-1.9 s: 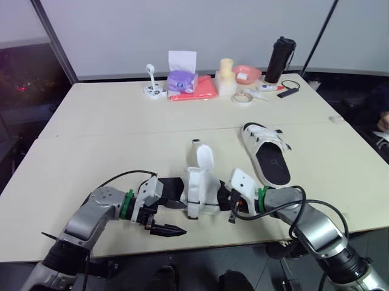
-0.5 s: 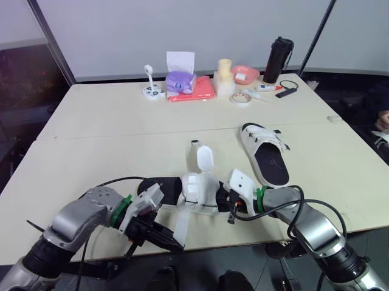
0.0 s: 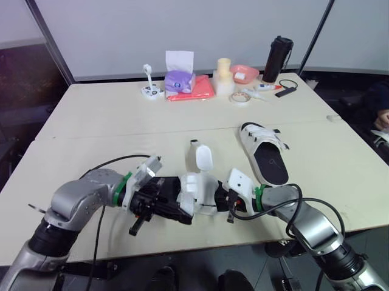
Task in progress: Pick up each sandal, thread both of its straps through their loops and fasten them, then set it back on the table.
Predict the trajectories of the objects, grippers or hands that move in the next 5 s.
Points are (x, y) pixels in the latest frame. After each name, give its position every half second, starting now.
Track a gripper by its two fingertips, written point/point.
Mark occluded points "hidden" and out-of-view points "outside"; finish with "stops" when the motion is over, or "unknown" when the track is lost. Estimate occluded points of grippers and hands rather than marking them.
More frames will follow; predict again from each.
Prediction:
left gripper: (192, 218)/(191, 223) (205, 168)/(205, 174) (211, 166)/(211, 171) (203, 151)/(203, 154) (186, 173)/(186, 177) (179, 194)/(183, 212) (181, 200)/(181, 219) (176, 169)/(181, 180) (182, 161)/(189, 168) (186, 158)/(191, 163) (188, 153)/(191, 157)

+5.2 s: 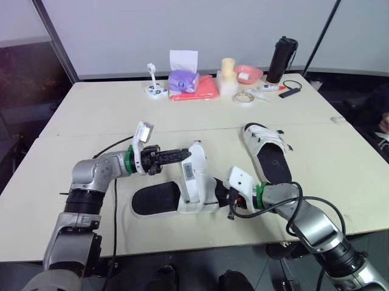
left gripper: (189, 151)/(191, 155) (190, 151)/(191, 154) (188, 159)/(189, 162) (181, 163)/(185, 167) (174, 162)/(181, 169) (176, 161)/(184, 169) (194, 158)/(200, 162) (211, 136)/(213, 138) (212, 123)/(213, 125) (220, 146)/(221, 149) (225, 189)/(224, 194)

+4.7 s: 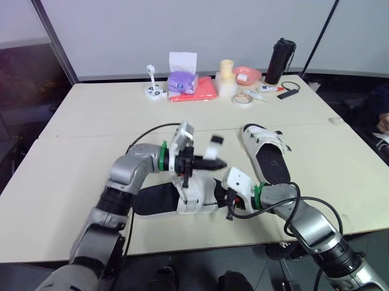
white sandal with black insole: (181, 195) (179, 203) (180, 205) (179, 208) (169, 210) (171, 205) (173, 200) (175, 194) (176, 190) (175, 191) (172, 191)
left gripper: (226, 162)/(227, 165) (224, 206)/(222, 213) (231, 176)/(220, 199) (223, 158)/(207, 191) (165, 178)/(161, 203) (172, 183)/(170, 206) (180, 188)/(180, 208) (185, 191)/(186, 207) (185, 190)/(187, 204) (182, 192)/(184, 206) (171, 185)/(171, 204)
right gripper: (213, 190)/(213, 197) (214, 191)/(213, 198) (219, 186)/(220, 192) (221, 184)/(223, 187) (212, 188)/(213, 192) (206, 190)/(207, 195) (201, 192)/(201, 198) (196, 190)/(196, 197) (199, 187)/(199, 194) (199, 190)/(199, 196) (197, 191)/(197, 198)

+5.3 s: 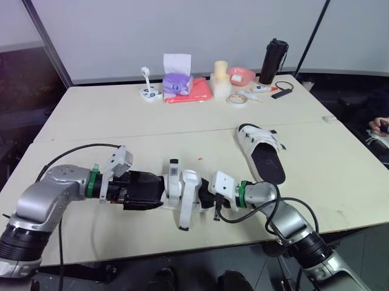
left gripper: (164, 181)/(163, 204) (176, 206)/(178, 229) (189, 213)/(191, 225) (198, 204)/(199, 206) (198, 175)/(199, 178) (201, 177)/(202, 180) (203, 178)/(204, 181) (201, 180)/(203, 182) stops

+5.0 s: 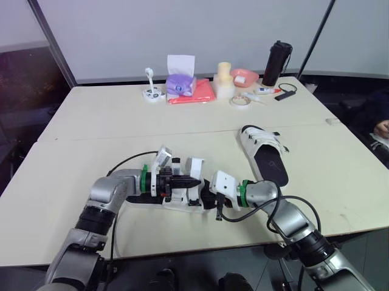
left gripper: (200, 181)/(201, 182) (202, 181)/(203, 184) (204, 180)/(205, 182) (204, 181)/(206, 183) (205, 182)/(206, 184) (204, 183)/(206, 185) (201, 186)/(202, 188) (197, 190)/(199, 196) (195, 194)/(198, 208) (185, 194)/(187, 216) (174, 196)/(176, 223)

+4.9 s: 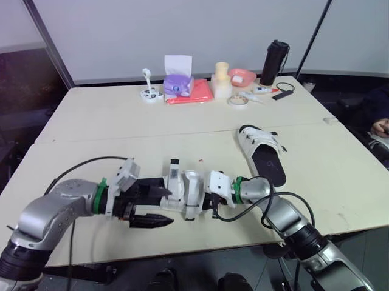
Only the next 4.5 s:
left gripper: (173, 193)/(174, 221) (182, 205)/(185, 233) (188, 217)/(193, 244) (184, 229)/(187, 246) (180, 241)/(181, 248) (190, 211)/(191, 214) (198, 187)/(198, 195) (200, 176)/(201, 191) (202, 164)/(204, 187) (201, 156)/(206, 176)

